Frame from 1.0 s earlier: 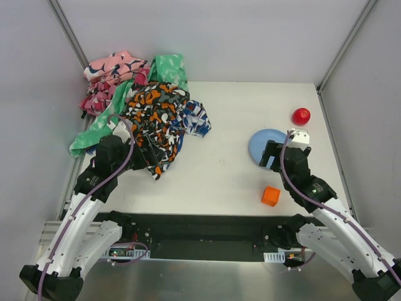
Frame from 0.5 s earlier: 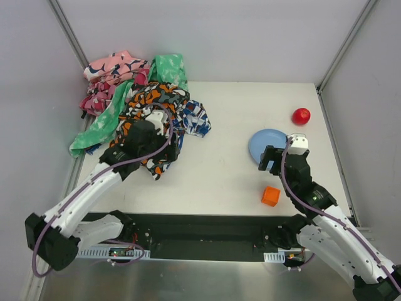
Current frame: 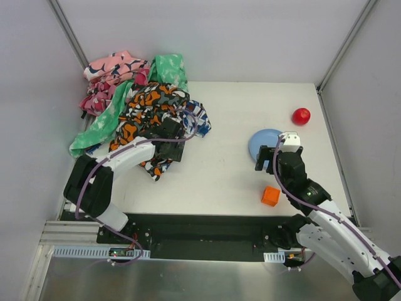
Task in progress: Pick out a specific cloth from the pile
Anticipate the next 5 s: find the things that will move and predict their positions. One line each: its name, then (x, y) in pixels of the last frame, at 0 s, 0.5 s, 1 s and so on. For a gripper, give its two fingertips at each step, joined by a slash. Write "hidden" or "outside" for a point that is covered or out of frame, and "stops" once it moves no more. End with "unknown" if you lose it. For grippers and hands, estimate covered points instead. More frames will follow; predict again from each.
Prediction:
purple cloth: hidden hidden (147, 133) (141, 134) (138, 134) (140, 138) (176, 132) (189, 118) (286, 103) (305, 95) (241, 72)
orange and black camouflage cloth: (150, 124) (152, 123) (127, 89) (120, 83) (118, 79) (120, 84) (127, 104) (130, 110) (130, 109) (130, 111) (129, 113)
blue and white patterned cloth: (187, 122) (187, 121) (175, 102) (165, 97) (160, 95) (163, 101) (157, 113) (154, 117) (172, 125) (172, 130) (170, 133)
green and white cloth: (133, 102) (133, 102) (135, 100) (149, 89) (154, 85) (155, 86) (160, 91) (163, 93) (168, 99) (167, 100) (165, 101)
blue plate: (272, 149) (272, 149) (272, 149) (272, 149) (272, 149) (272, 149) (272, 149) (272, 149) hidden (270, 148) (263, 145)
orange cube: (271, 196) (271, 196) (271, 196) (271, 196) (271, 196) (271, 196) (271, 196) (271, 196) (272, 198) (279, 204) (279, 204)
left gripper: (164, 158)/(179, 161) (164, 151)/(174, 152) (145, 104)/(152, 101) (132, 100)/(139, 97) (125, 99)/(132, 96) (127, 103)/(134, 100) (130, 128)/(137, 125) (131, 135)/(138, 132) (127, 133)/(134, 131) (126, 137)/(133, 134) (125, 140)/(131, 138)
right gripper: (258, 170)/(270, 174) (258, 171)/(270, 175) (227, 170)/(240, 170) (176, 143)/(188, 145) (151, 129)/(159, 133) (167, 136)/(171, 139) (217, 118)/(219, 122) (241, 90)/(243, 95) (318, 39)/(318, 48) (290, 23)/(290, 30) (275, 15)/(275, 22)

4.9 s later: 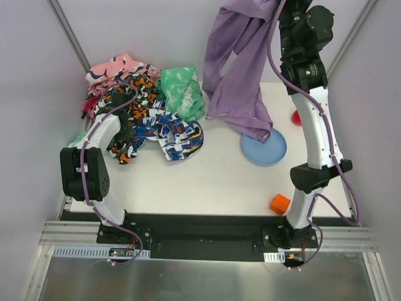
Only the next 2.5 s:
purple cloth: (239, 70) (249, 80) (249, 94) (246, 99) (244, 96) (242, 99)
left gripper: (125, 140)/(132, 137) (124, 141)/(131, 139) (124, 142)/(131, 139) (123, 142)/(132, 139) (125, 140)/(138, 127) (149, 150)/(159, 138)
right gripper: (276, 11)/(277, 18) (267, 34)/(268, 40) (256, 85)/(259, 88) (252, 108)/(257, 111) (240, 103)/(256, 110) (269, 110)/(284, 117)

